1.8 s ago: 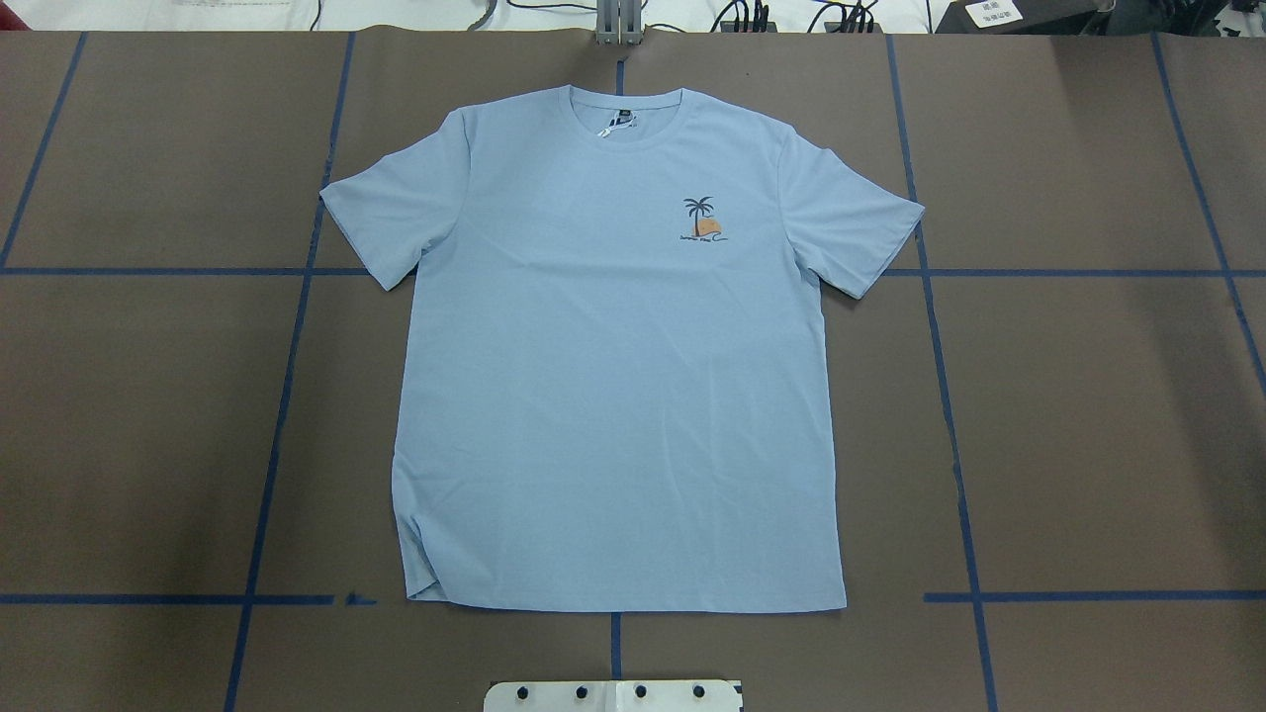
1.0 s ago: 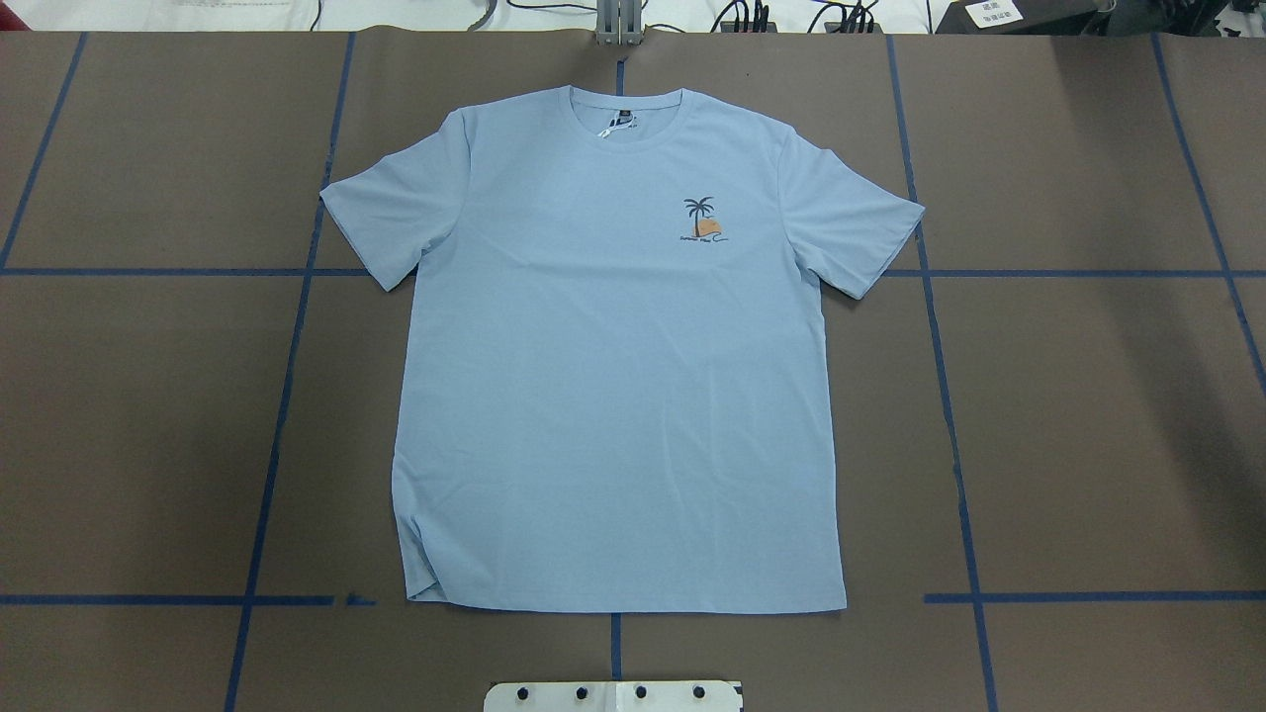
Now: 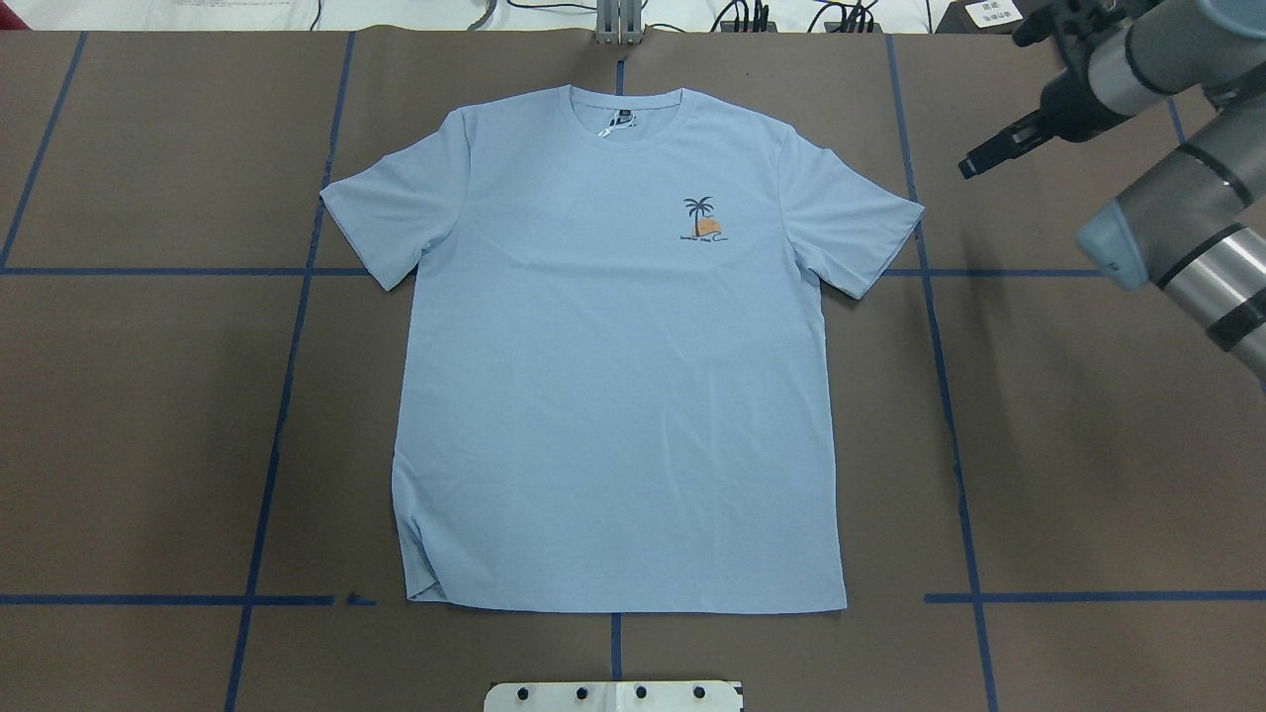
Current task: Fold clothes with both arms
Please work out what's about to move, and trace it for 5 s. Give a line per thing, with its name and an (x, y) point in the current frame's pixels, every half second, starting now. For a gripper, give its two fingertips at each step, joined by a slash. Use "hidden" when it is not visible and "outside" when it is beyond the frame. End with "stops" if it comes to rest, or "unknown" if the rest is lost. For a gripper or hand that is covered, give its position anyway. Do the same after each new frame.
robot's right gripper: (958, 172)/(1011, 144) (855, 191)/(908, 170) (873, 187)/(924, 167) (875, 215)/(927, 196) (890, 217)/(923, 205) (905, 214)/(916, 210) (902, 216)/(903, 215) (872, 197)/(872, 196) (792, 208)/(793, 208) (731, 187)/(732, 187) (703, 166)/(703, 166)

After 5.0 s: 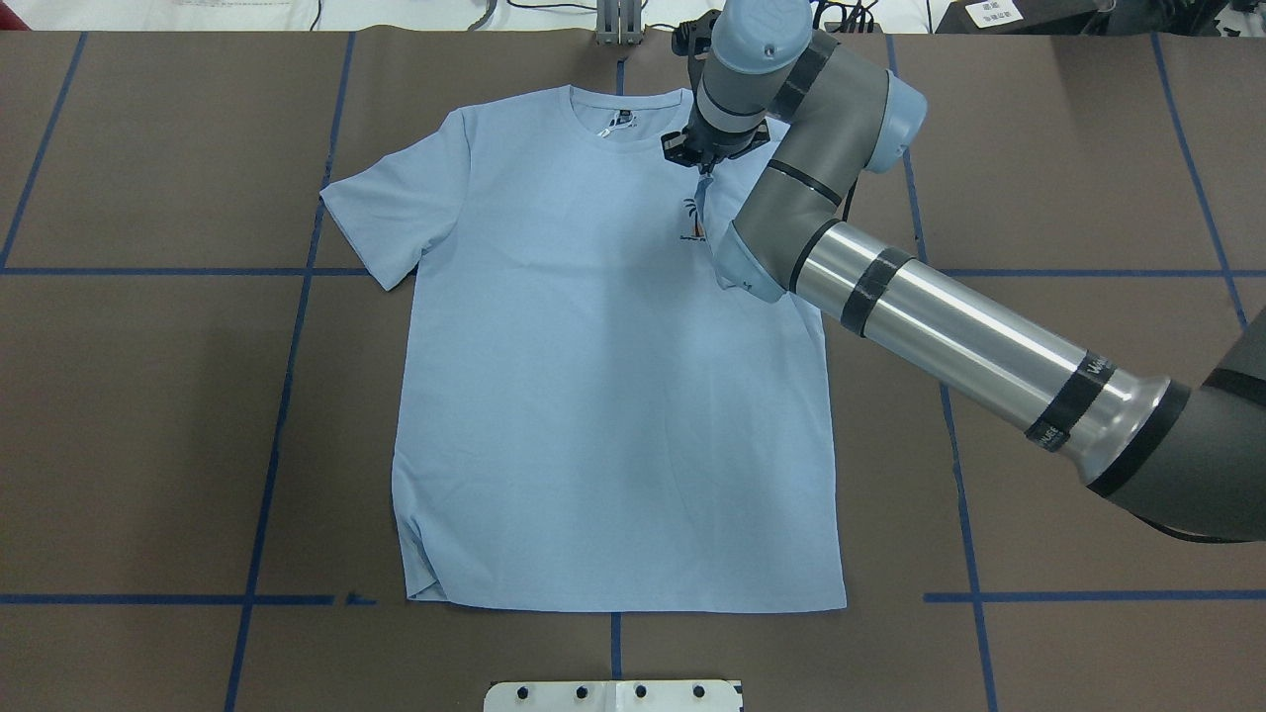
robot's left gripper: outside outside outside/(53, 117) (199, 159)/(270, 151) (286, 191)/(349, 174) (299, 205)/(359, 190) (306, 208)/(361, 195) (316, 207)/(358, 198) (328, 203)/(354, 198) (351, 190)/(353, 190) (443, 183)/(445, 183)
robot's right gripper: (704, 167)/(705, 167) (696, 158)/(698, 158) (662, 158)/(718, 152) (696, 166)/(770, 167) (755, 166)/(830, 170) (765, 164)/(840, 169) (767, 166)/(841, 170) (766, 168)/(841, 171) (766, 168)/(841, 172) (777, 176)/(851, 180) (785, 181)/(857, 185)

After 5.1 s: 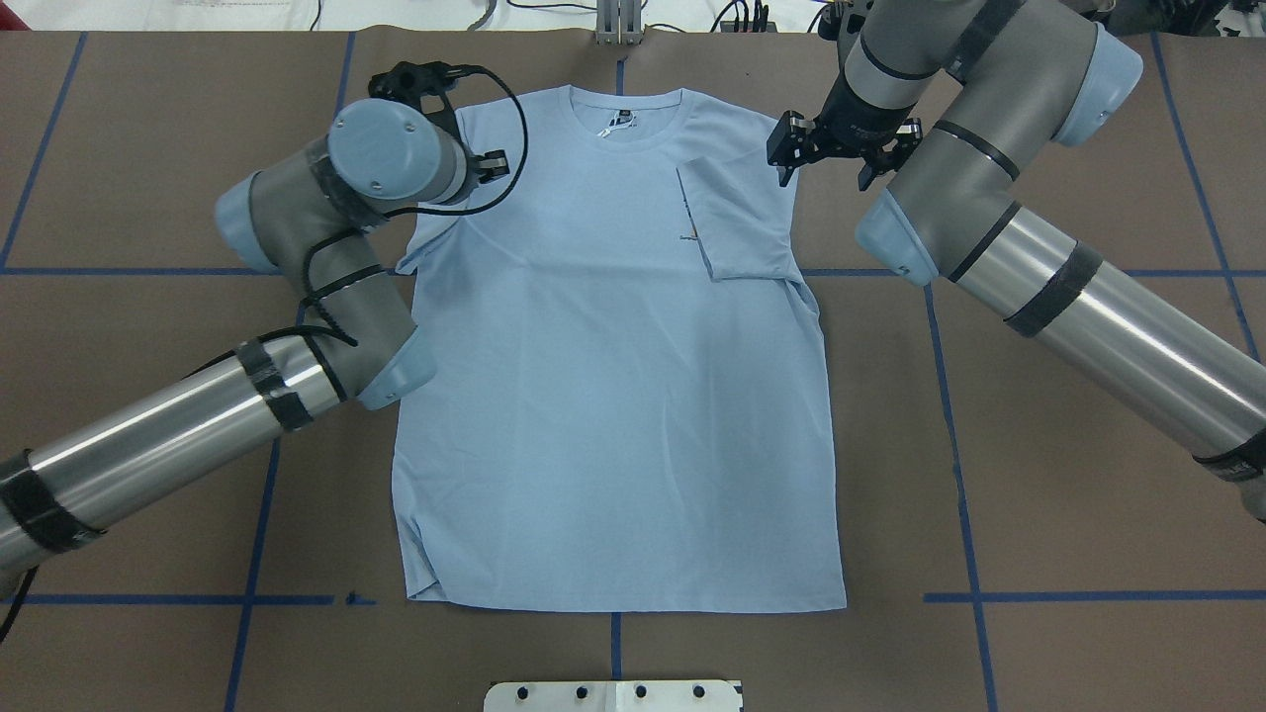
robot's left gripper: (478, 180)/(480, 180) (556, 189)/(559, 188) (546, 189)/(597, 176) (495, 233)/(562, 220) (393, 268)/(471, 265) (377, 269)/(458, 268) stops
robot's right gripper: (785, 182)/(858, 185) (798, 186)/(871, 190) (798, 196)/(869, 201) (778, 270)/(851, 274) (757, 427)/(834, 434) (769, 520)/(846, 526) (792, 536)/(868, 542) (797, 550)/(869, 555) (795, 569)/(869, 573) (804, 582)/(855, 584) (822, 589)/(830, 589)

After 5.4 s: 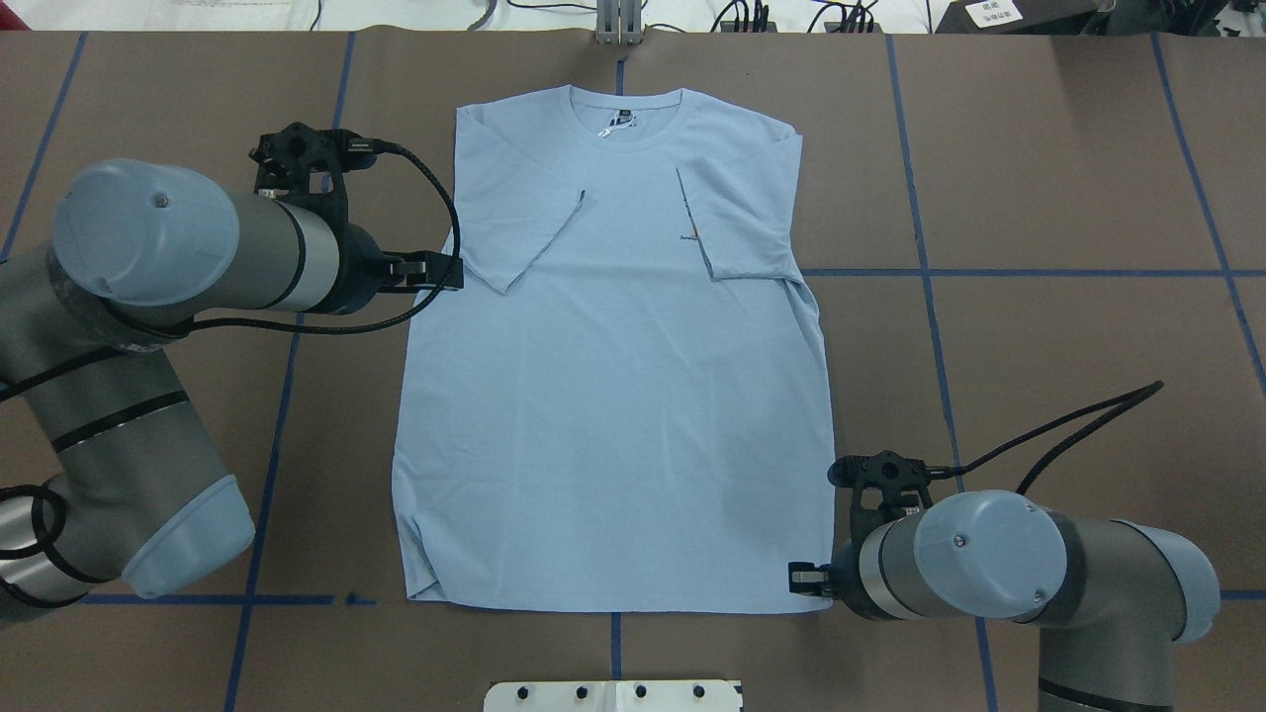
robot's left gripper: (372, 283)/(453, 280) (358, 397)/(436, 385) (376, 531)/(451, 504) (363, 557)/(435, 527) (363, 565)/(432, 536) (374, 583)/(438, 556) (390, 594)/(434, 575) (402, 592)/(430, 580) (415, 587)/(417, 586) (417, 584)/(419, 583) (406, 586)/(408, 586)
robot's right gripper: (821, 587)/(823, 587) (803, 565)/(806, 565) (804, 546)/(807, 546) (804, 533)/(806, 533) (805, 526)/(808, 527) (807, 525)/(810, 526) (808, 522)/(811, 522) (810, 517)/(813, 517) (812, 514)/(814, 514) (816, 515)/(819, 516) (832, 512)/(835, 512)

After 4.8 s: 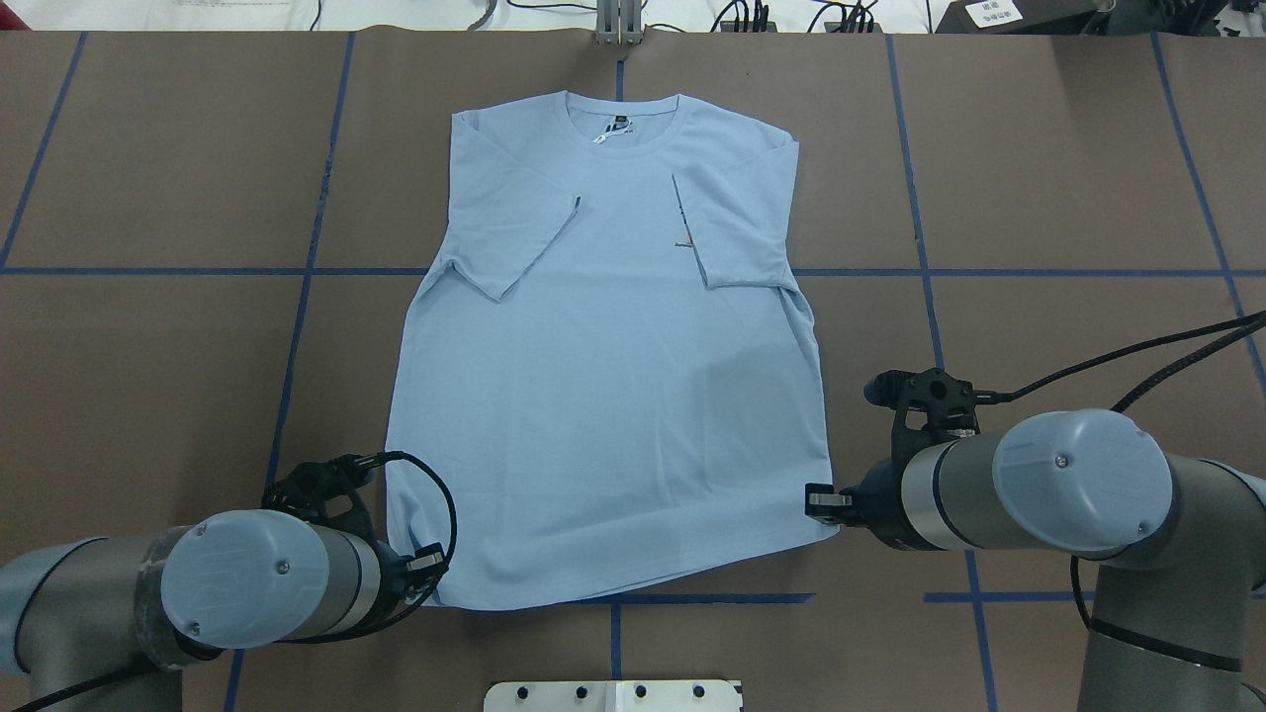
light blue T-shirt: (609, 354) (618, 356) (613, 398) (609, 436) (607, 449) (604, 408) (606, 359) (600, 339) (595, 318) (594, 306) (594, 301)
robot's left gripper: (409, 586)/(411, 585) (405, 589)/(407, 589) (414, 660)/(415, 659) outside outside (377, 622)/(379, 621) (367, 481)/(368, 481) (352, 322)/(354, 322) (371, 249)/(372, 248) (371, 233)/(372, 232) (377, 225)/(379, 225)
robot's right gripper: (825, 513)/(828, 514) (862, 518)/(865, 518) (878, 549)/(881, 550) (919, 613)/(922, 614) (911, 613)/(914, 613) (858, 502)/(861, 502) (842, 331)/(845, 332) (803, 246)/(806, 246) (776, 200)/(779, 200) (768, 174)/(770, 175) (773, 169)/(775, 169)

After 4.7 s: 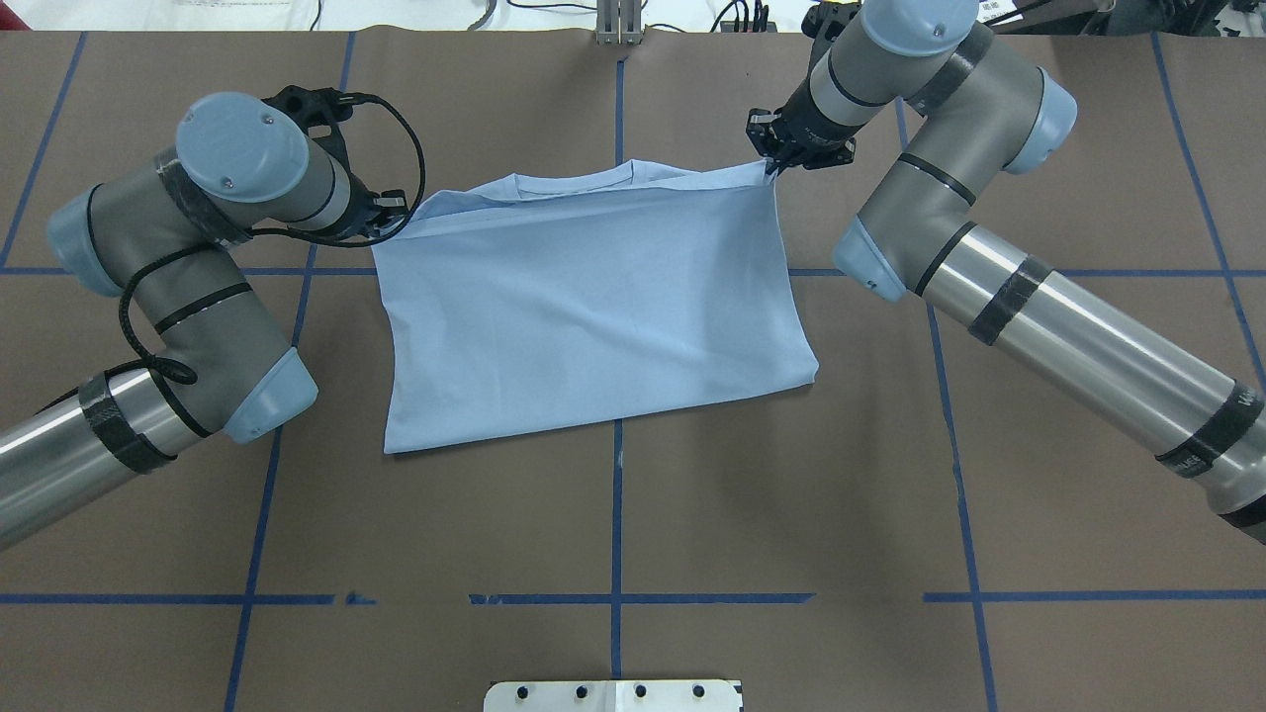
robot's left gripper: (373, 229)/(374, 229) (381, 223)/(382, 223) (370, 221)/(398, 216) (336, 210)/(408, 195) (333, 197)/(407, 181) (327, 194)/(402, 178) (331, 196)/(405, 179) (341, 208)/(413, 185) stops
robot's right gripper: (771, 169)/(774, 170) (770, 167)/(772, 167) (756, 160)/(782, 167) (747, 165)/(811, 183) (760, 273)/(826, 286) (765, 344)/(828, 351) (803, 366)/(823, 368) (824, 401)/(824, 401) (807, 401)/(822, 401) (773, 370)/(822, 372) (779, 354)/(816, 357)

